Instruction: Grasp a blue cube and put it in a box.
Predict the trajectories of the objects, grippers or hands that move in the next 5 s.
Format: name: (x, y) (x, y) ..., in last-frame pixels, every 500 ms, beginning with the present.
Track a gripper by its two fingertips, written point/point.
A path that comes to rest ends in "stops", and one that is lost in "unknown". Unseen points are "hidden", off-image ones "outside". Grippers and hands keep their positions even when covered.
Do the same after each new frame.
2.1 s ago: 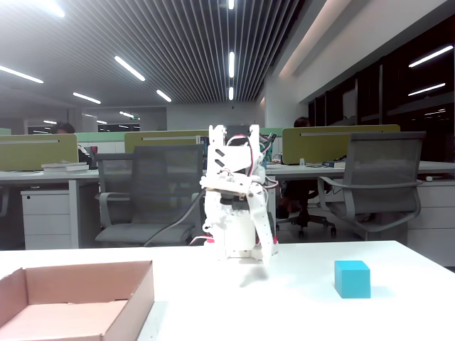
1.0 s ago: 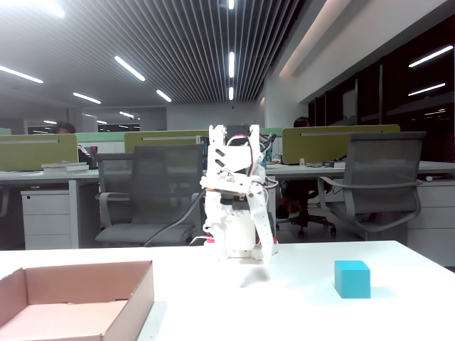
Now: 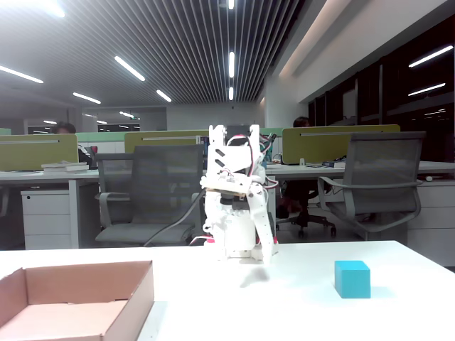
white robot gripper: (227, 263)/(267, 265) (225, 263)/(271, 264) (231, 243)/(274, 237) (258, 220)/(304, 215) (284, 198)/(333, 194) (302, 225)/(358, 221) (315, 250)/(376, 246) (322, 267)/(380, 264) (327, 275)/(377, 273) (329, 280)/(370, 279) (329, 280)/(363, 281)

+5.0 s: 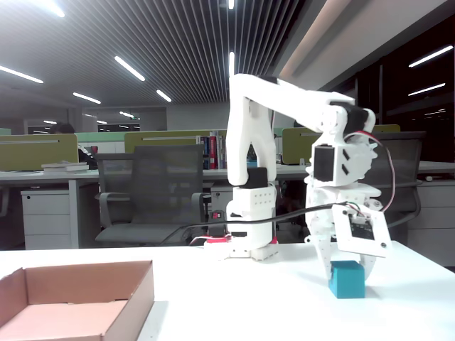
blue cube: (347, 279) (346, 279) (341, 266) (323, 231) (248, 205) (136, 193) (69, 227) (66, 255) (62, 283) (59, 311) (59, 311)
white robot gripper: (329, 280)/(363, 281) (329, 280)/(363, 281) (324, 266)/(359, 268) (303, 231)/(345, 231) (224, 211)/(267, 206) (130, 195)/(143, 193) (70, 225)/(69, 229) (67, 254)/(65, 260) (64, 283)/(62, 292) (61, 313)/(58, 323) (61, 313)/(57, 327)

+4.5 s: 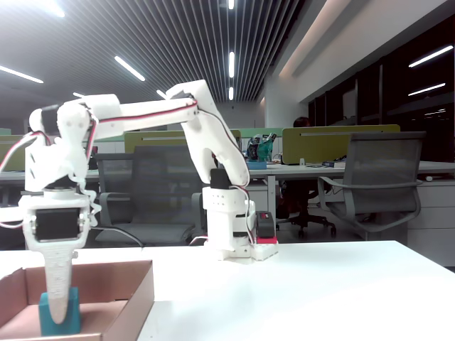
white robot gripper: (61, 313)/(58, 323) (61, 313)/(57, 327) (61, 314)/(56, 331) (60, 309)/(53, 328) (55, 276)/(50, 291) (64, 226)/(74, 232) (89, 198)/(116, 198) (103, 216)/(127, 220) (128, 231)/(156, 238) (140, 247)/(168, 255) (144, 251)/(176, 261)

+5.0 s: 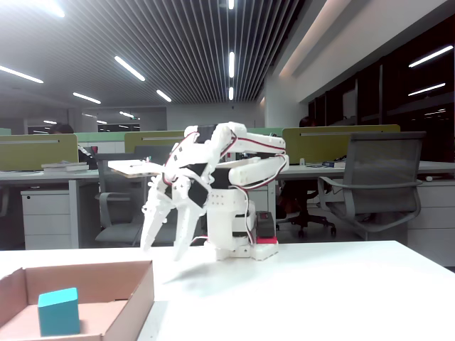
white robot gripper: (144, 251)/(176, 261) (184, 262)/(222, 269) (217, 270)/(261, 274) (223, 267)/(266, 269) stops

